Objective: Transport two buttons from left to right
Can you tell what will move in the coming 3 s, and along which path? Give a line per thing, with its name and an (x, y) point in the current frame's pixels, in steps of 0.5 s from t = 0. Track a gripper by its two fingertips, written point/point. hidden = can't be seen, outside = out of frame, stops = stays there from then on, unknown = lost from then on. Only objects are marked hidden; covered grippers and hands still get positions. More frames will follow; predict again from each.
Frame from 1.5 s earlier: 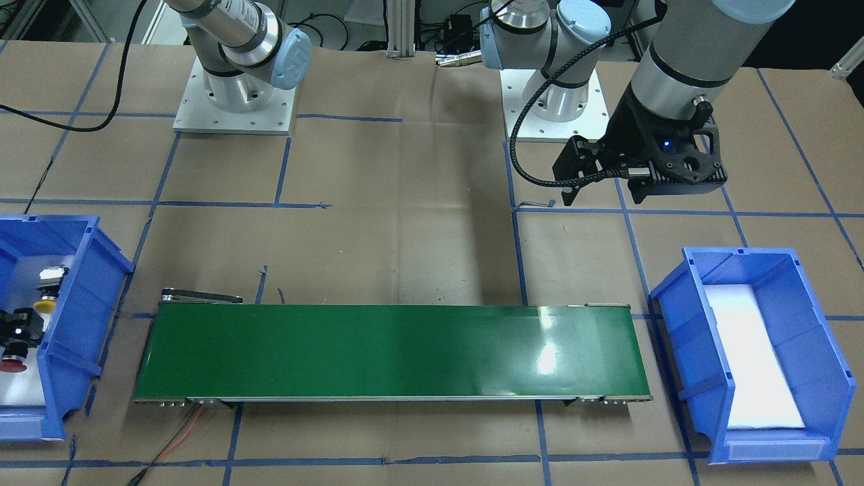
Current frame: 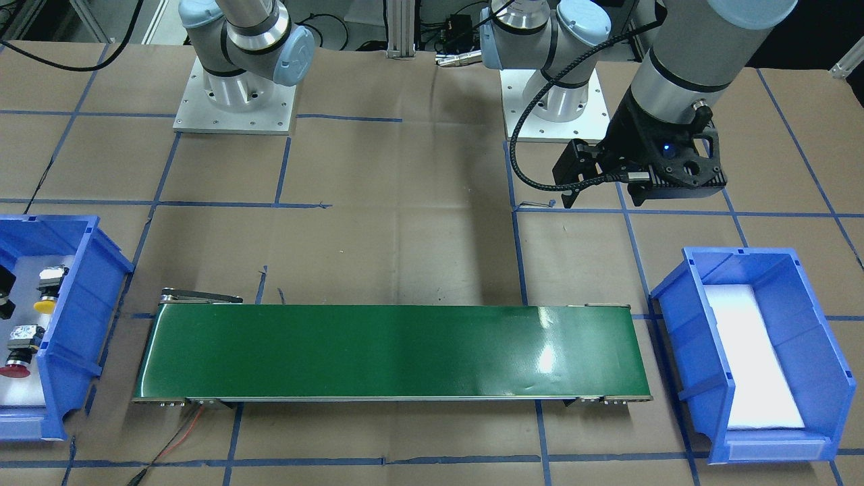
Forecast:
robot's right gripper: (12, 312)/outside (122, 257)/(56, 257) (224, 177)/(157, 171) (242, 171)/(173, 163) (243, 173)/(174, 165) stops

